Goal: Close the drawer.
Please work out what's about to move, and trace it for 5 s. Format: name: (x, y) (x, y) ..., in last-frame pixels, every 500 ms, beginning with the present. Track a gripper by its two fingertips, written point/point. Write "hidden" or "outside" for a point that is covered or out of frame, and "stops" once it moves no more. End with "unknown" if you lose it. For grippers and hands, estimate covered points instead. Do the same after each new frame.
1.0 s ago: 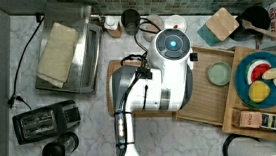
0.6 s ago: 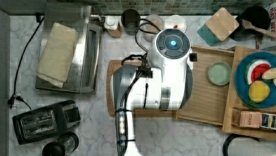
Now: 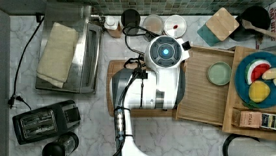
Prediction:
wooden drawer with black handle: (205, 84) (205, 84) (205, 84) (205, 84) (205, 84) (217, 86) (228, 88) (240, 90) (245, 90) (248, 91) (250, 91)
gripper: (157, 64)/(153, 63) (154, 64)/(151, 63) (151, 68)/(147, 67) (153, 74)/(149, 74) (162, 74)/(159, 74) (172, 75)/(168, 75) (185, 79)/(181, 79) (203, 84)/(199, 84) (214, 85)/(210, 86) stops

